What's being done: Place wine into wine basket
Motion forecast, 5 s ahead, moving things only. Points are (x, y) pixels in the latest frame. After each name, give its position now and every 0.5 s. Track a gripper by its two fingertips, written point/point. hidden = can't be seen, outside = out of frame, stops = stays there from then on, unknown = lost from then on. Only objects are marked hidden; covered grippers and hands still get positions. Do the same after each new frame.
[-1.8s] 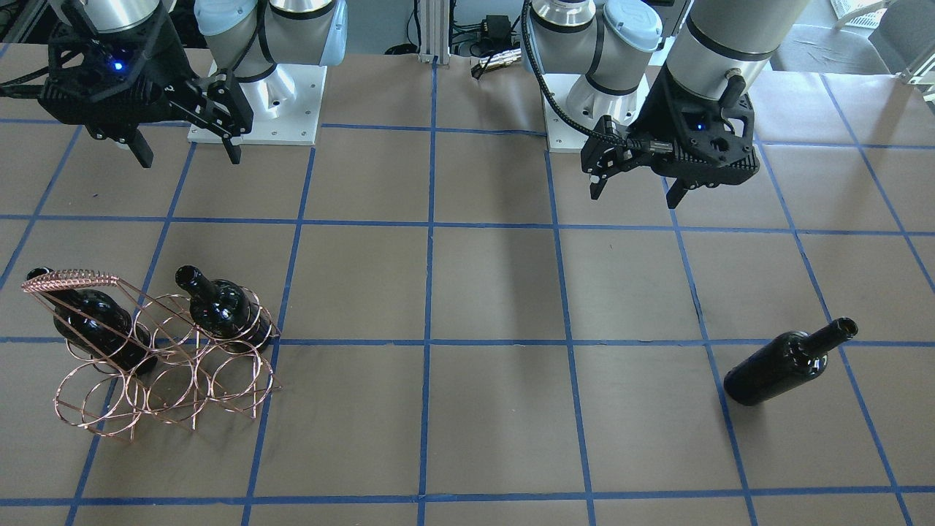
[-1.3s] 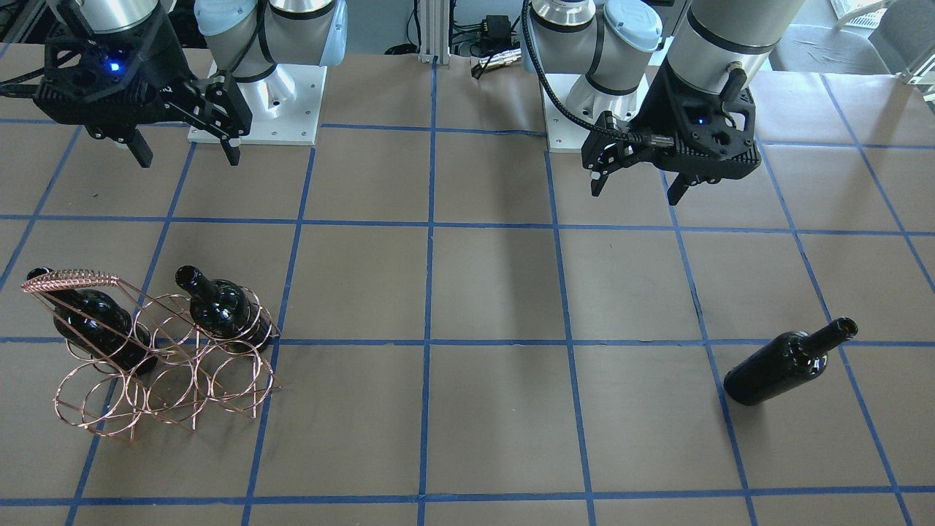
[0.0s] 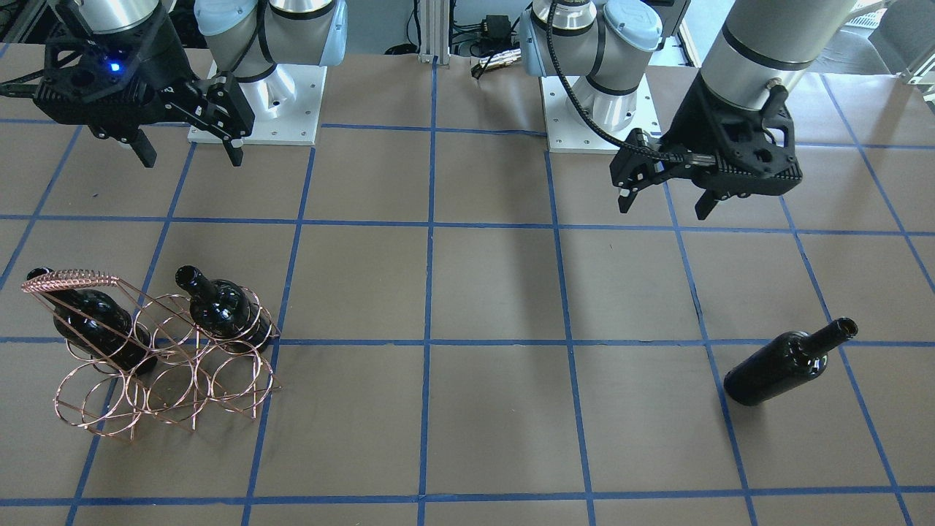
dark wine bottle: (783, 364) (783, 364) (783, 364) (783, 364) (783, 364) (783, 364) (783, 364) (784, 364) (775, 360) (708, 335) (608, 287)
robot's left gripper: (690, 215)/(620, 208) (802, 251)/(728, 240) (871, 302)/(799, 290) (887, 333)/(818, 320) (881, 348)/(815, 334) (860, 352)/(803, 340) (843, 354)/(804, 346) (832, 352)/(810, 347) (821, 340)/(797, 336) (716, 301)/(690, 297) (563, 245)/(540, 239)

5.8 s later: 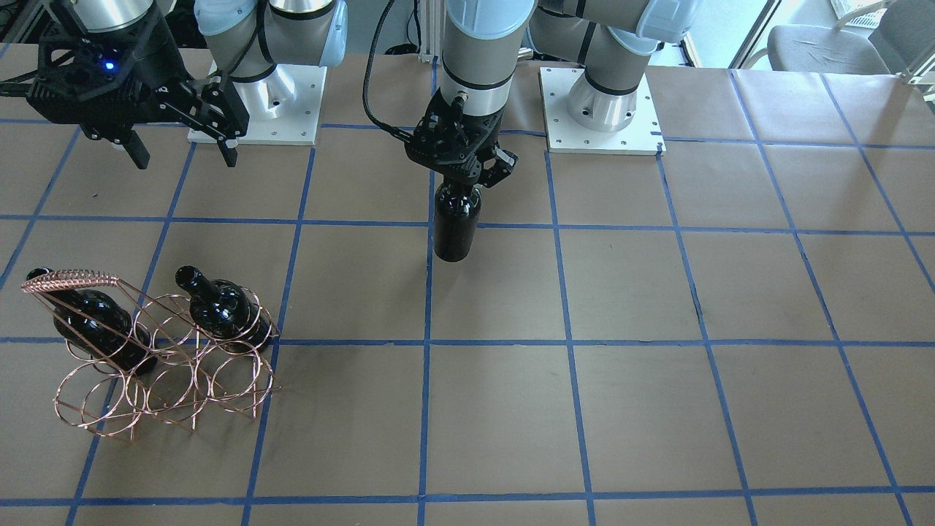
robot's left gripper: (469, 194)/(449, 186) (464, 193)/(445, 184) (463, 203)/(444, 194) (464, 206)/(444, 197) (495, 204)/(436, 182) (617, 229)/(547, 220) (712, 245)/(644, 248) (734, 241)/(669, 247) (733, 227)/(667, 233) (731, 220)/(665, 226) (733, 203)/(666, 208)
robot's right gripper: (229, 166)/(146, 167) (229, 166)/(147, 167) (231, 165)/(149, 166) (232, 164)/(150, 165) (234, 162)/(152, 161) (291, 153)/(212, 151) (411, 153)/(341, 153) (477, 175)/(415, 174) (478, 184)/(421, 183) (484, 182)/(430, 182) (477, 182)/(439, 183)

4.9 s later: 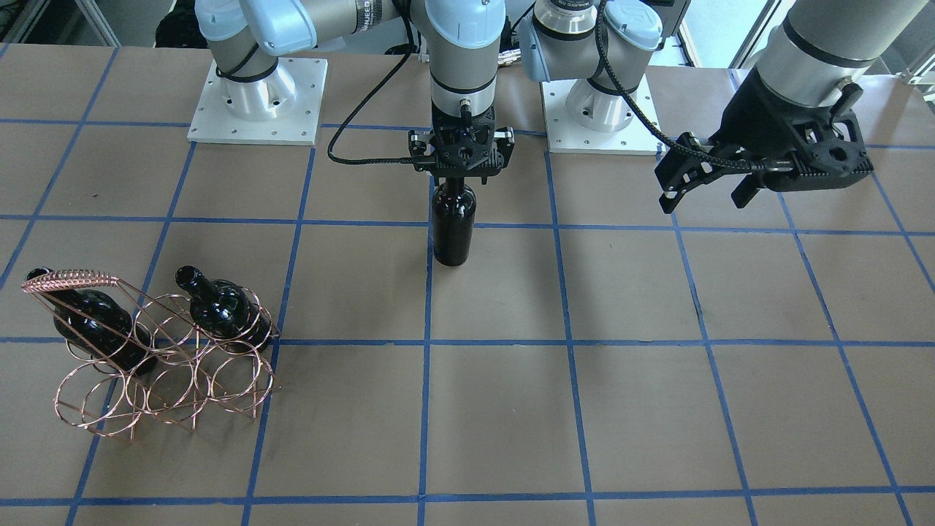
dark wine bottle: (454, 224) (436, 217) (417, 210) (383, 204) (286, 199) (190, 194) (149, 226) (136, 276) (136, 285) (136, 295) (136, 300)
robot's right gripper: (480, 181)/(437, 183) (471, 183)/(444, 184) (463, 183)/(443, 184) (386, 159)/(364, 157) (236, 133)/(209, 131) (142, 139)/(113, 140) (109, 185)/(78, 188) (101, 228)/(71, 231) (96, 246)/(65, 250) (98, 254)/(68, 258) (101, 260)/(71, 264)

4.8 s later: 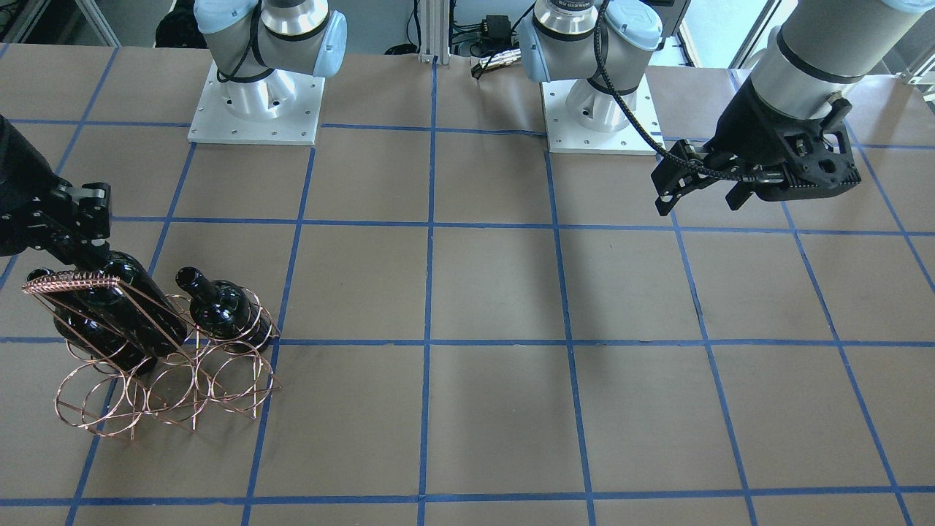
dark wine bottle: (136, 300) (134, 299) (138, 292) (144, 284) (145, 289) (145, 295) (150, 303) (157, 310) stops
robot's left gripper: (725, 204)/(660, 210) (710, 188)/(642, 191) (694, 176)/(624, 175) stops
robot's right gripper: (100, 259)/(70, 262) (99, 257)/(69, 260) (102, 256)/(72, 259) (110, 242)/(80, 245) (108, 241)/(78, 245) (108, 253)/(79, 256) (119, 271)/(91, 275) (125, 284)/(98, 288) (133, 297)/(107, 301) (141, 293)/(91, 300) (149, 218)/(60, 228)

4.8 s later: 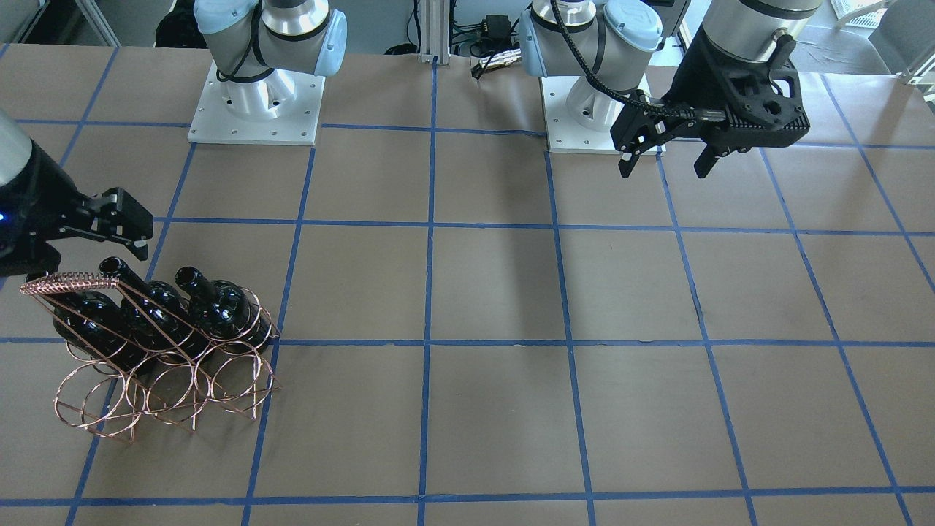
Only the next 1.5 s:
robot's right gripper: (140, 262)/(58, 272) (213, 187)/(126, 191) (280, 182)/(199, 180) (263, 186)/(183, 182)

